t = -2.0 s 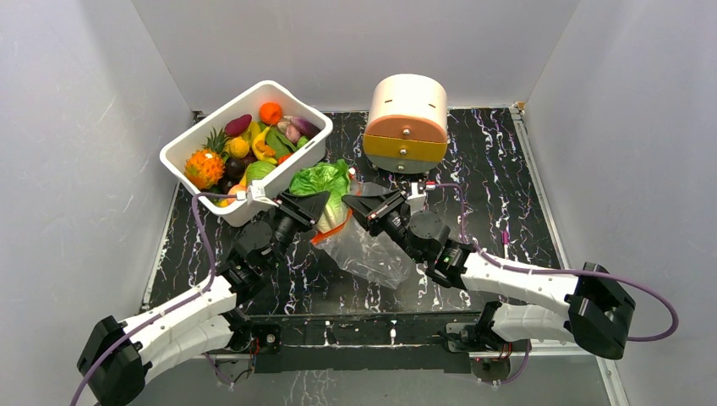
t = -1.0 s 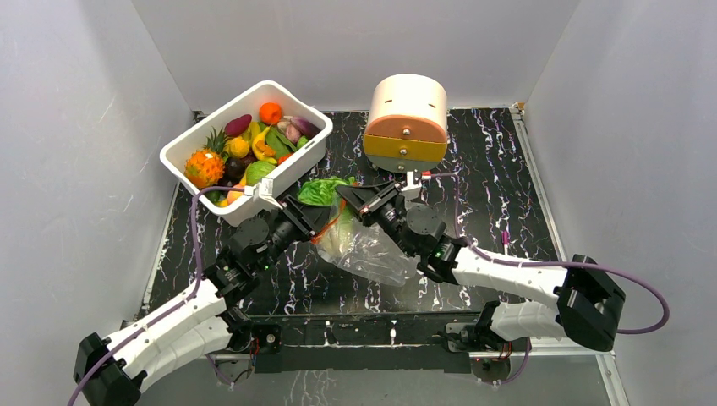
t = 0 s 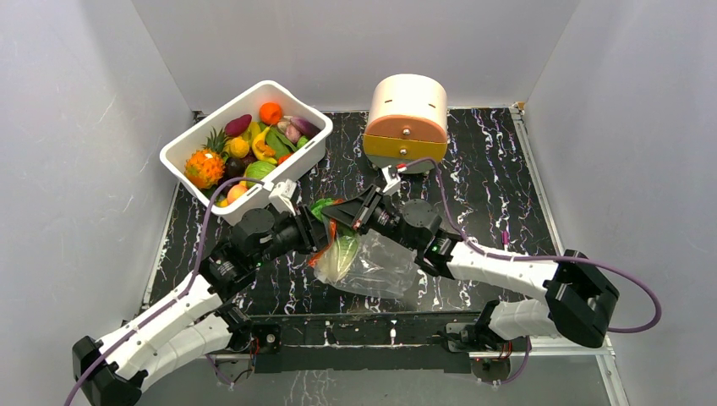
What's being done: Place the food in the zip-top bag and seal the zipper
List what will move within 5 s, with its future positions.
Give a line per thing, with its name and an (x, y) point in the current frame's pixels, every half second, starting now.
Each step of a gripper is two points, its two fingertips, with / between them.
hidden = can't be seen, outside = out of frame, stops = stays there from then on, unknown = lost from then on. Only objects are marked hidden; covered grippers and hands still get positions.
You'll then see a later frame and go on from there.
green leafy lettuce: (335, 240) (338, 246) (330, 234) (333, 227) (331, 225) (326, 224) (325, 227) (325, 224) (324, 217) (328, 212) (347, 208)
clear zip-top bag with red zipper: (365, 251) (368, 251) (361, 233) (366, 221) (366, 217) (363, 215) (363, 220) (364, 223) (365, 224) (369, 212) (386, 202)
robot's left gripper: (338, 233)/(343, 233) (330, 245)/(345, 244) (321, 239)/(337, 238) (316, 234)/(329, 235) (328, 225)/(330, 225) (329, 229)/(329, 229) (317, 226)/(317, 226) (318, 229)/(318, 229) (315, 225)/(315, 225) (324, 219)/(324, 219) (312, 221)/(326, 218)
robot's right gripper: (322, 209)/(322, 209) (328, 217)/(328, 217) (332, 210)/(332, 210) (330, 205)/(330, 205) (326, 209)/(326, 209) (320, 216)/(320, 216) (323, 221)/(323, 221) (323, 220)/(323, 220) (324, 213)/(324, 213) (327, 195)/(327, 195) (340, 179)/(340, 179)

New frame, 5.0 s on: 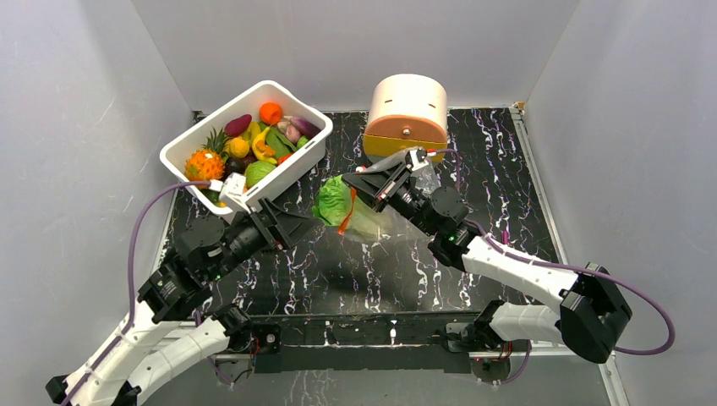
green leafy lettuce: (347, 209) (343, 200) (340, 197) (340, 199) (345, 202) (338, 195) (316, 205) (326, 228) (330, 227) (334, 220) (338, 212)
clear zip-top bag with red zipper: (387, 202) (384, 190) (383, 184) (383, 183) (386, 183) (383, 182) (354, 207) (354, 240) (364, 235) (372, 223) (379, 210)
robot's left gripper: (305, 224)/(319, 221) (314, 240)/(323, 231) (319, 235)/(322, 219) (325, 228)/(326, 214) (342, 216)/(343, 206) (339, 201)/(340, 201) (315, 220)/(316, 220) (327, 237)/(329, 237) (328, 233)/(330, 233) (313, 217)/(328, 219) (288, 220)/(300, 222)
robot's right gripper: (343, 176)/(343, 176) (343, 165)/(343, 165) (341, 165)/(341, 165) (339, 167)/(339, 167) (333, 181)/(333, 181) (324, 188)/(324, 188) (310, 206)/(311, 207) (334, 223)/(334, 223) (327, 216)/(327, 216) (329, 197)/(329, 197) (331, 181)/(331, 181)

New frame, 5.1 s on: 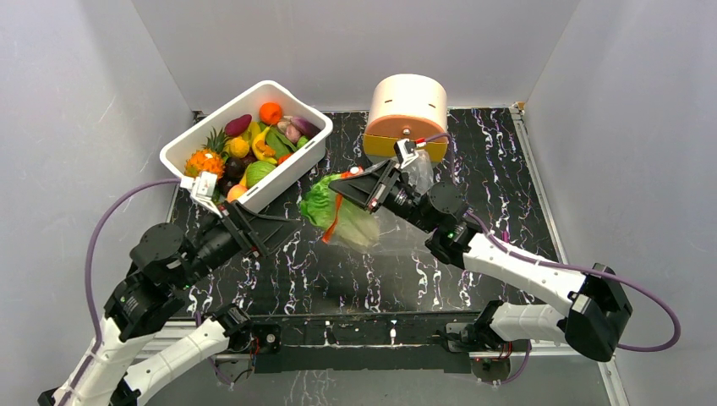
green leafy lettuce: (338, 211) (336, 208) (334, 204) (338, 200) (339, 196) (344, 202) (349, 211) (355, 220) (361, 228) stops
clear zip-top bag with red zipper: (380, 207) (380, 205) (381, 202) (382, 194) (386, 189) (378, 197) (366, 207) (355, 218) (343, 228) stops
robot's left gripper: (291, 219)/(303, 222) (292, 241)/(297, 238) (319, 245)/(319, 230) (336, 236)/(334, 223) (341, 224)/(341, 224) (326, 200)/(326, 200) (325, 211)/(325, 211) (336, 213)/(336, 213) (343, 240)/(343, 240) (330, 225)/(342, 228) (341, 229)/(351, 231)
robot's right gripper: (330, 183)/(330, 183) (334, 173)/(334, 173) (333, 172)/(333, 172) (333, 174)/(333, 174) (332, 181)/(332, 181) (352, 179)/(352, 179) (365, 179)/(365, 179) (366, 206)/(366, 206) (378, 223)/(378, 223) stops

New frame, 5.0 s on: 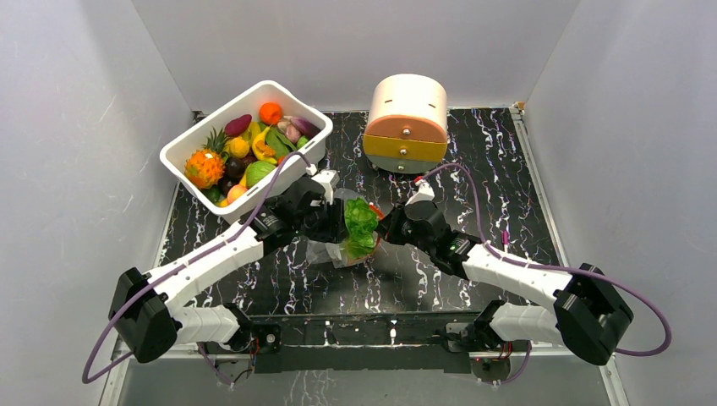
green leafy lettuce: (358, 229) (356, 225) (353, 217) (357, 211) (369, 207) (390, 240) (384, 216) (381, 233) (375, 227) (381, 236) (380, 236)
clear zip-top bag with red zipper: (343, 229) (346, 224) (354, 212) (361, 205) (367, 202) (380, 223) (376, 211) (372, 221) stops
robot's left gripper: (337, 233)/(349, 235) (345, 234)/(345, 234) (350, 216)/(350, 216) (358, 212)/(358, 212) (351, 212)/(354, 213) (329, 202)/(357, 212) (293, 173)/(327, 175) (245, 152)/(277, 153) (237, 156)/(257, 155) (242, 160)/(270, 157) (244, 164)/(270, 162)
robot's right gripper: (375, 225)/(375, 225) (374, 225)/(374, 225) (381, 214)/(381, 214) (378, 199)/(378, 199) (381, 186)/(381, 186) (387, 192)/(387, 192) (393, 191)/(393, 191) (384, 198)/(384, 198) stops

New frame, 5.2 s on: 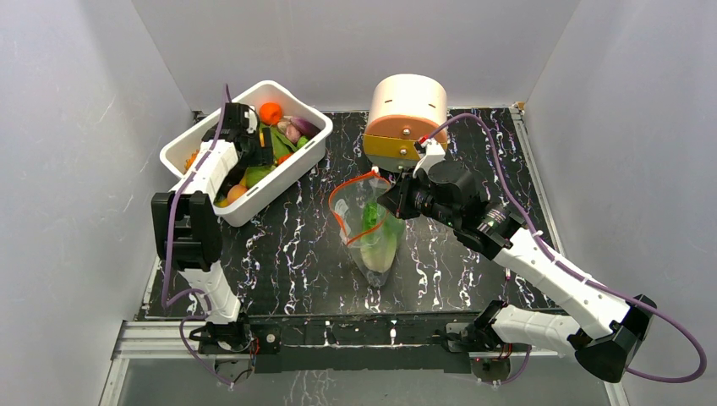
robot's left gripper: (247, 166)/(270, 164) (254, 166)/(262, 165) (249, 161)/(256, 160) (244, 154)/(250, 153) (247, 149)/(252, 148) (244, 137)/(244, 137) (237, 154)/(265, 148) (246, 167)/(274, 162) (256, 170)/(273, 167) (251, 168)/(261, 166) (242, 154)/(253, 151)

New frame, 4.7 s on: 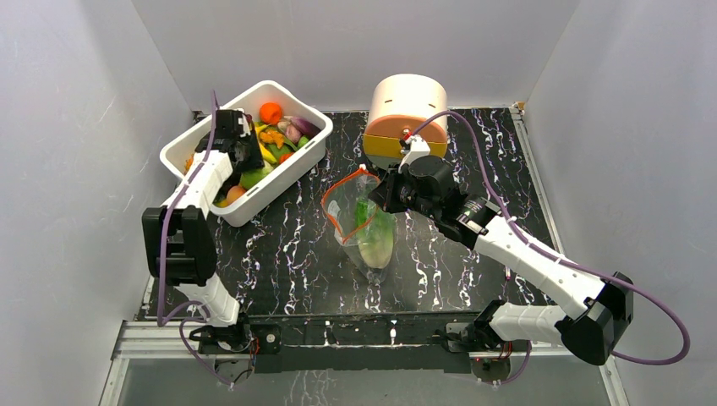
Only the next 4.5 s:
green leafy lettuce: (374, 232) (376, 232) (375, 232) (372, 230) (371, 229) (372, 228) (373, 228) (375, 228) (366, 220) (354, 210)
clear zip-top bag with red zipper: (362, 220) (364, 220) (362, 220) (360, 219) (361, 220) (360, 220) (358, 221) (357, 222) (355, 216) (353, 208)
round green cabbage: (255, 173) (251, 159) (274, 143) (309, 160) (335, 184) (342, 200) (345, 215) (348, 230) stops
robot's left gripper: (250, 168)/(260, 165) (242, 153)/(253, 150) (267, 135)/(276, 133) (304, 157)/(308, 154) (332, 180)/(335, 179) (333, 196)/(337, 195) (327, 197)/(340, 198) (313, 187)/(332, 195) (330, 198)/(330, 198) (338, 176)/(338, 176)

